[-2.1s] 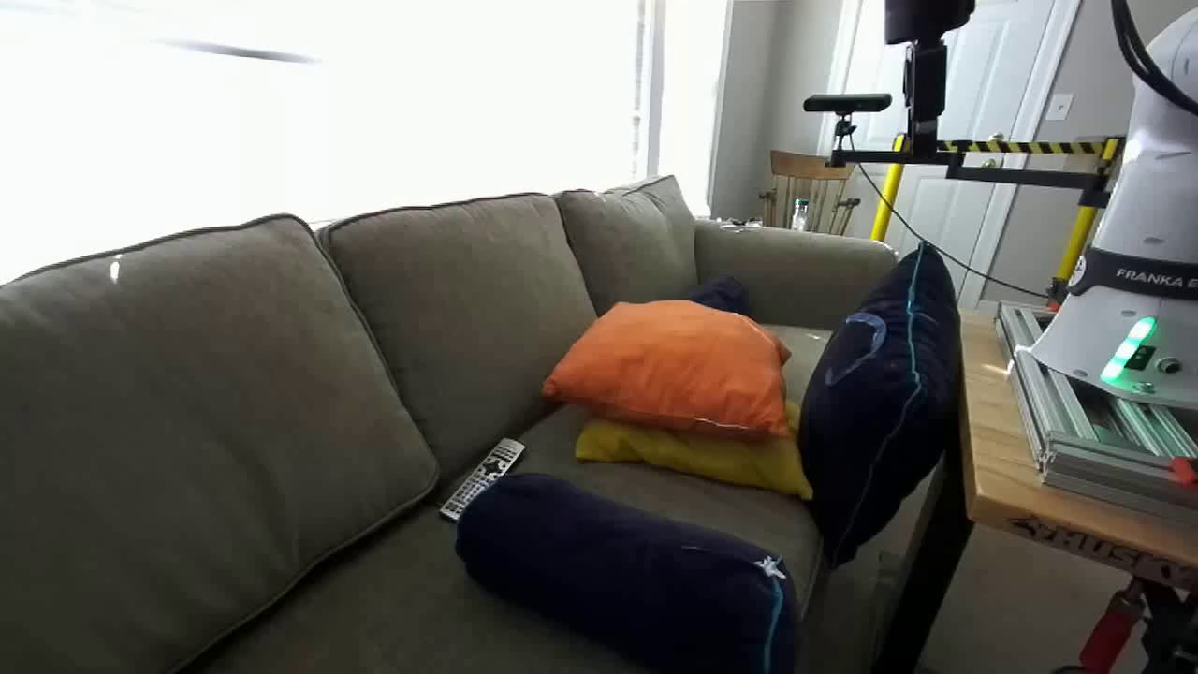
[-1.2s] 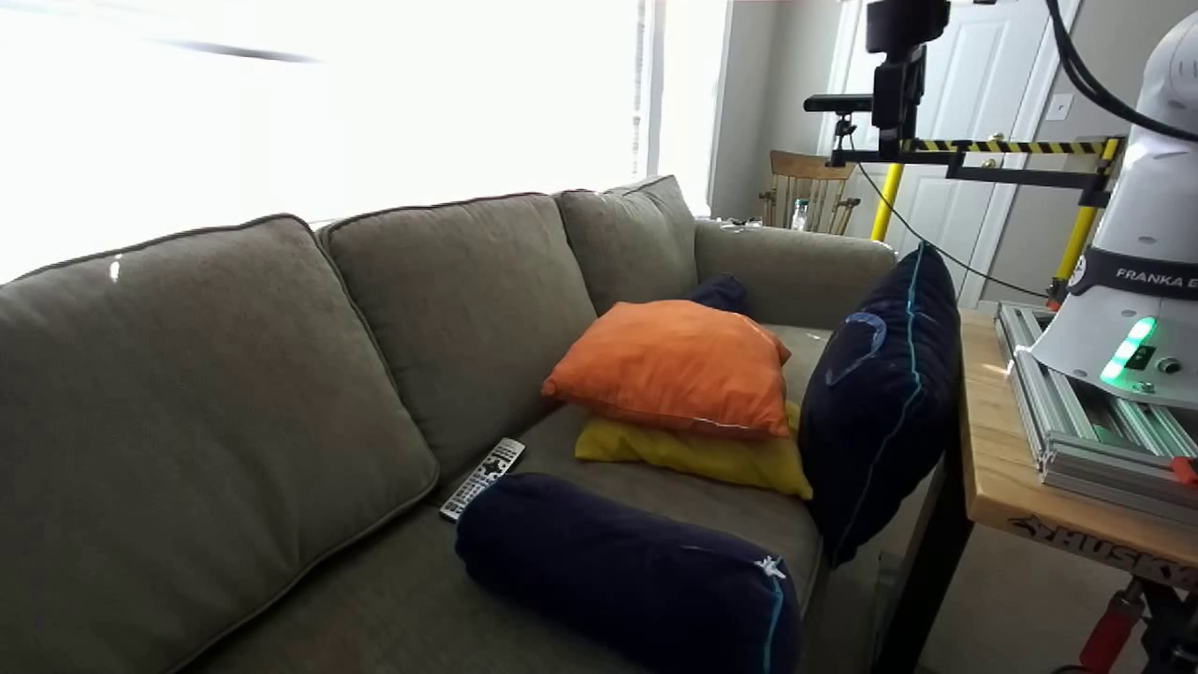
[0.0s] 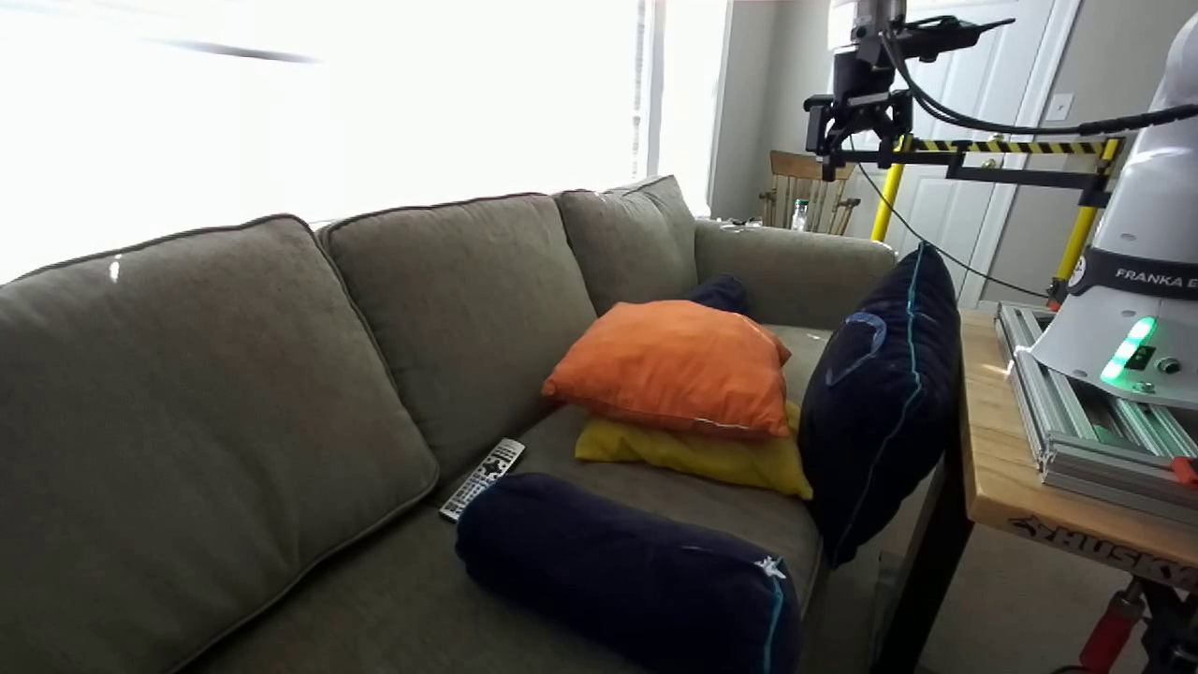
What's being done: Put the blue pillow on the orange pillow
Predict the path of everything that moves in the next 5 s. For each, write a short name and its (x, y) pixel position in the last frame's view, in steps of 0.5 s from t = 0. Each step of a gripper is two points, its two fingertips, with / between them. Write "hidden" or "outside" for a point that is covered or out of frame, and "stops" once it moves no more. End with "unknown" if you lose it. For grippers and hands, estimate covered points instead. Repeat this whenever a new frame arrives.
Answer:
navy blue square pillow: (884, 395) (884, 395) (884, 395) (884, 395) (884, 395) (884, 395) (884, 396) (885, 399) (884, 397) (878, 388) (867, 358)
gripper: (880, 167)/(829, 180) (877, 175)/(819, 189) (898, 201)/(838, 211) (918, 226)/(863, 233) (918, 243)/(865, 247) (935, 255)/(883, 261) (956, 262)/(906, 271) (941, 270)/(918, 274) (930, 271)/(926, 272) (905, 254)/(902, 254) (878, 225)/(874, 225)

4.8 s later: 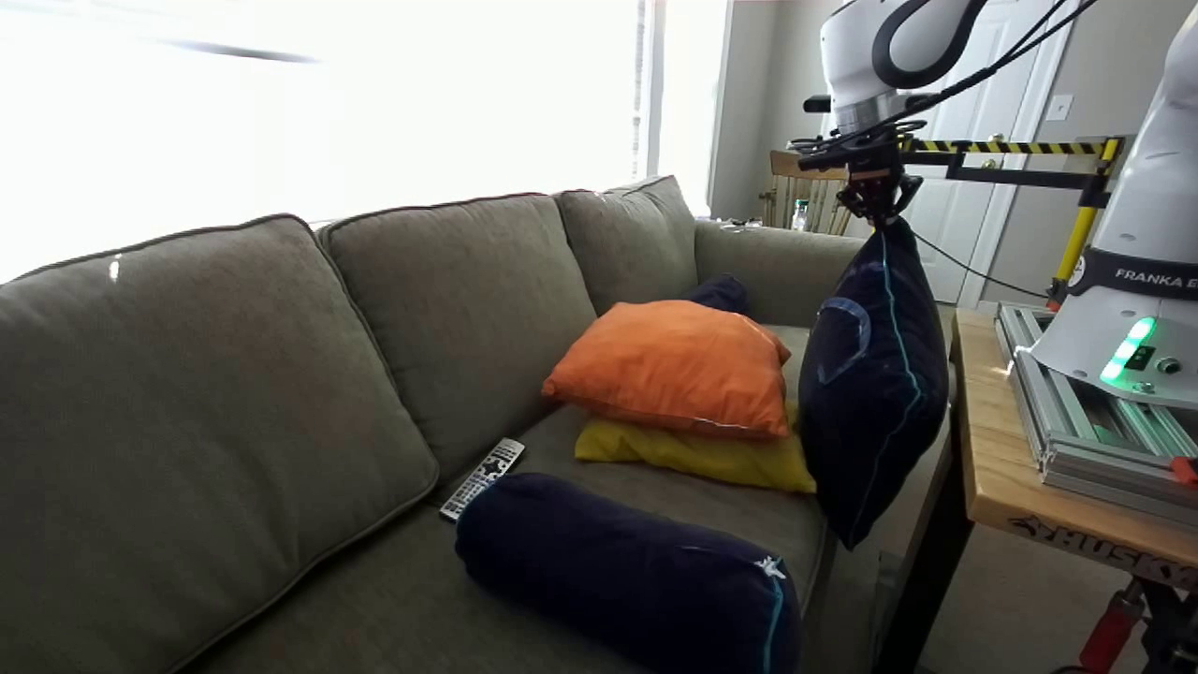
navy blue square pillow: (872, 378) (860, 328) (848, 278) (835, 229) (823, 190) (804, 185) (764, 213) (734, 225) (709, 234) (691, 234) (675, 237)
gripper: (886, 237)/(882, 237) (870, 201)/(866, 201) (856, 137)/(852, 137) (834, 73)/(831, 73) (838, 33)/(835, 33) (827, 25)/(823, 25) (747, 73)/(744, 73) (686, 99)/(683, 98) (643, 116)/(641, 115) (606, 122)/(604, 121) (588, 131)/(587, 130)

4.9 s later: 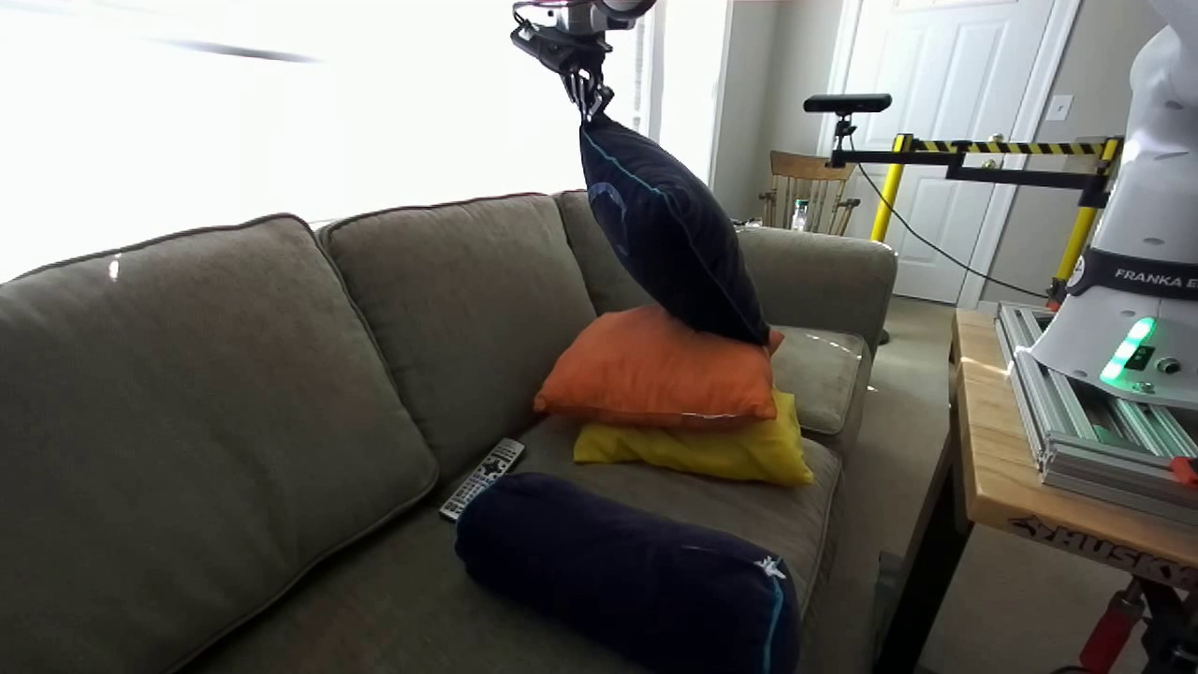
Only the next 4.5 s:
navy blue square pillow: (676, 234) (669, 259) (662, 282) (655, 289) stops
gripper: (590, 128)/(588, 127) (582, 150)/(579, 149) (578, 162)/(567, 153) (577, 156)/(552, 137) (575, 109)/(547, 94) (643, 90)/(617, 89) (694, 93)/(667, 93) (765, 109)/(736, 110) (817, 117)/(787, 117) (819, 117)/(788, 117)

